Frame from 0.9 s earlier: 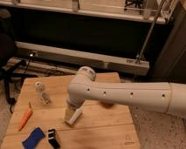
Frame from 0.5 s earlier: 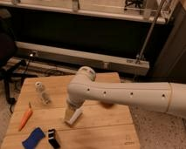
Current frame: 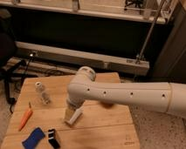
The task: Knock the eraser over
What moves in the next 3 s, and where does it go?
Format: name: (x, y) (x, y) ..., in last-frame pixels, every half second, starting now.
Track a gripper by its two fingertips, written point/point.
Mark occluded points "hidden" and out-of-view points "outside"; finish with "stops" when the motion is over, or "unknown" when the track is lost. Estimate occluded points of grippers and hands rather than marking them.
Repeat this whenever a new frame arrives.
robot's right gripper: (75, 99)/(67, 121) (75, 99)/(67, 121) (75, 99)/(67, 121) (64, 104)/(58, 129) (45, 115)/(43, 131) (35, 139)/(35, 141) (47, 141)/(47, 142)

